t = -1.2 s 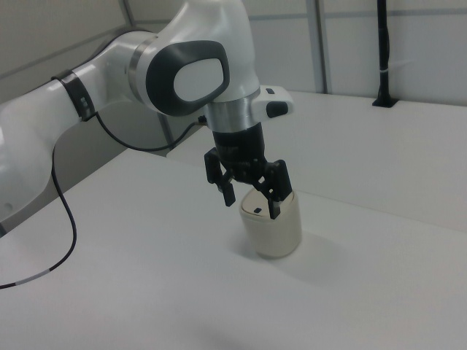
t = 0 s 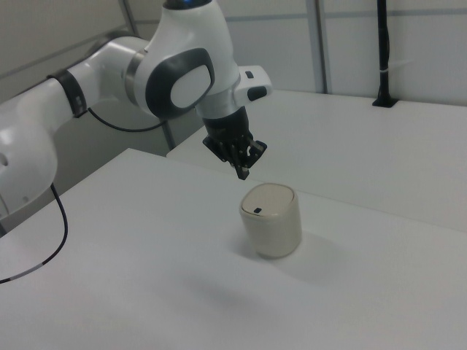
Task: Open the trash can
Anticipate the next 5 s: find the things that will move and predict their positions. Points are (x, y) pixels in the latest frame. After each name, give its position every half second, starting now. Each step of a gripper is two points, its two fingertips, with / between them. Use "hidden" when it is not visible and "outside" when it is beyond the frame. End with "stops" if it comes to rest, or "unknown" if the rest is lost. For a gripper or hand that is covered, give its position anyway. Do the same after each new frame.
small cream trash can: (271, 221) (271, 221) (271, 221) (271, 221) (271, 221) (271, 216) (271, 210) stops
gripper: (245, 177)/(245, 177) (255, 184)/(255, 184) (260, 202)/(260, 202) (259, 212)/(259, 212) (259, 212)/(259, 212) (267, 203)/(266, 203) (259, 186)/(258, 185) (274, 188)/(250, 182) (276, 197)/(234, 185) (278, 205)/(237, 193) (284, 212)/(243, 202)

